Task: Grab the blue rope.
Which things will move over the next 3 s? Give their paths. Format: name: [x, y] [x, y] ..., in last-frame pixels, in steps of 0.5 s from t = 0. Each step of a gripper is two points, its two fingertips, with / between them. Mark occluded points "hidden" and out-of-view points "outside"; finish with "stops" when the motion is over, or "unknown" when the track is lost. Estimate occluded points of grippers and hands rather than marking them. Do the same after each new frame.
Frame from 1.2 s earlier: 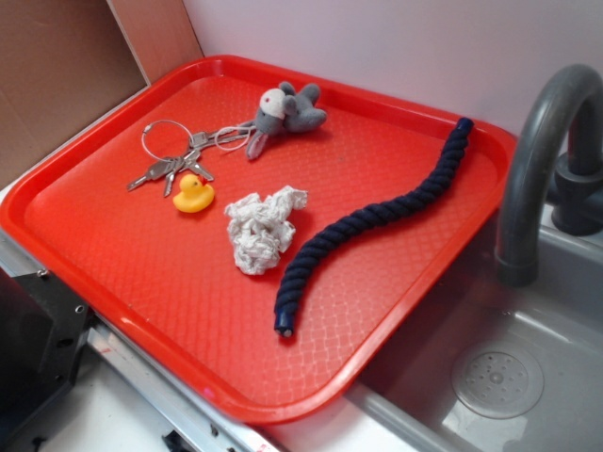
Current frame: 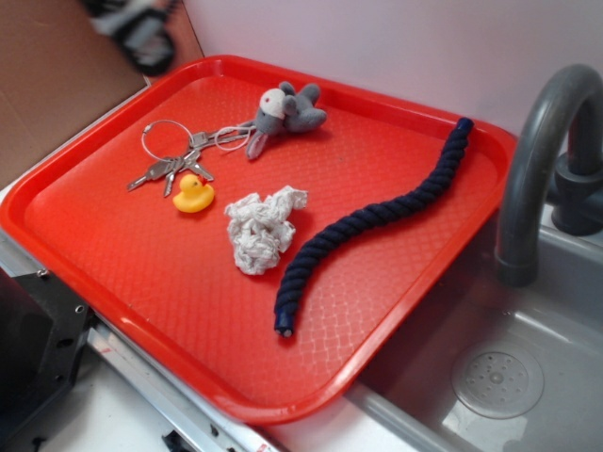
dark blue rope: [374, 216] [374, 216] [374, 216] [374, 216] [378, 222] [342, 179] [234, 76]
robot's right gripper: [155, 27]/[186, 66] [301, 109]/[337, 151] [353, 174]/[382, 220] [369, 217]/[393, 271] [373, 228]/[392, 265] [356, 216]/[368, 238] [235, 64]/[246, 72]

